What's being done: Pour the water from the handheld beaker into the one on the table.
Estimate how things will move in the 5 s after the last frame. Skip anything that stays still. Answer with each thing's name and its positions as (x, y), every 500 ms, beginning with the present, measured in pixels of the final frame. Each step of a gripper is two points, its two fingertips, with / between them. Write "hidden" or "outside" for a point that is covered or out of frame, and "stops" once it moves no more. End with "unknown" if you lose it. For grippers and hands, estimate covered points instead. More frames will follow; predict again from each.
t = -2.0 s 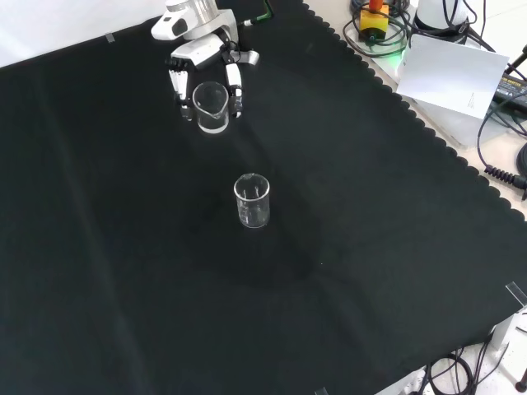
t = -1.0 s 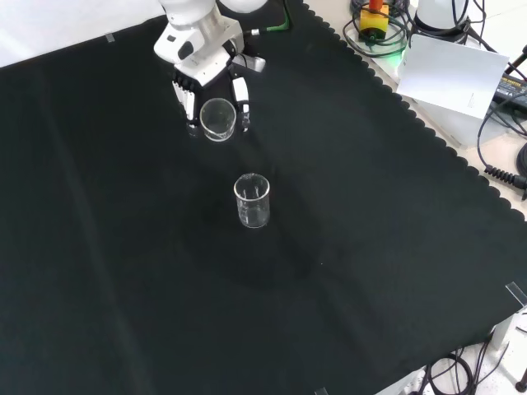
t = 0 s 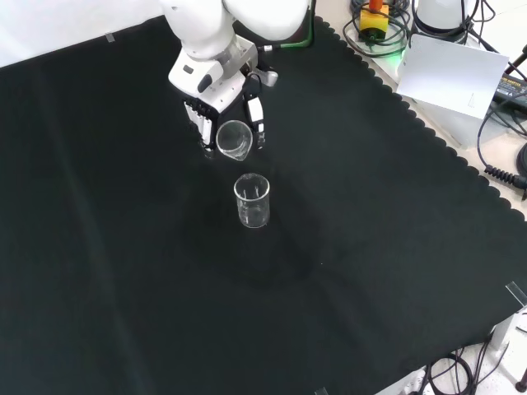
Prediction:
clear glass beaker: (234, 138) (240, 143) (244, 146) (245, 147) (246, 148) (248, 150) (250, 151) stops
robot gripper: (211, 157)/(261, 147) (217, 163)/(267, 151) (221, 167)/(272, 154) (221, 168)/(273, 154) (222, 171)/(274, 155) (223, 172)/(275, 157) stops

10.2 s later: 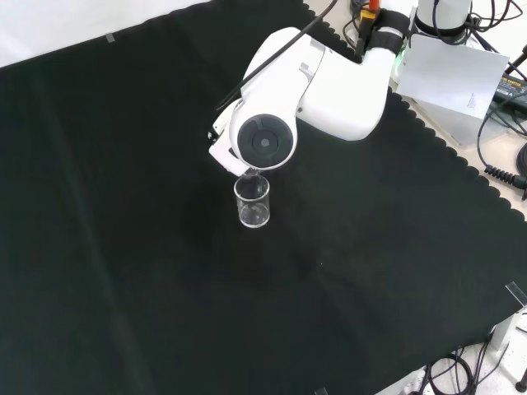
clear glass beaker: (251, 150) hidden hidden hidden hidden hidden hidden (250, 151) (249, 149) (245, 147) (235, 141)
robot gripper: (226, 167)/(278, 152) (226, 167)/(278, 152) (226, 167)/(278, 152) (226, 167)/(279, 152) (226, 167)/(279, 152) (226, 167)/(279, 152) (226, 167)/(279, 152) (225, 168)/(278, 154) (224, 168)/(276, 154) (219, 165)/(272, 152) (209, 158)/(262, 146)

